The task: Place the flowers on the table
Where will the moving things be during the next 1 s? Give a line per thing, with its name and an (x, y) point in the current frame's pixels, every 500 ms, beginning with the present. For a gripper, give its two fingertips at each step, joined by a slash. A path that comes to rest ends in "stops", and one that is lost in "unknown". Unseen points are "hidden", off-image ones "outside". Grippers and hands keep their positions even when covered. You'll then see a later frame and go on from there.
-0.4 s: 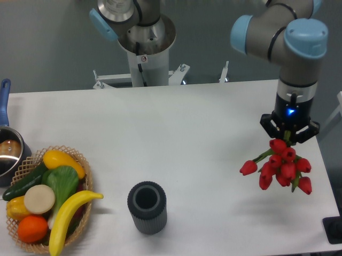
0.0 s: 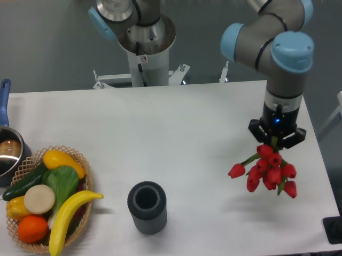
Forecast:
red tulip bouquet: (268, 169) (239, 179) (232, 189)
black robot gripper: (271, 143)/(278, 144) (243, 155)/(249, 156) (221, 156)/(253, 165)

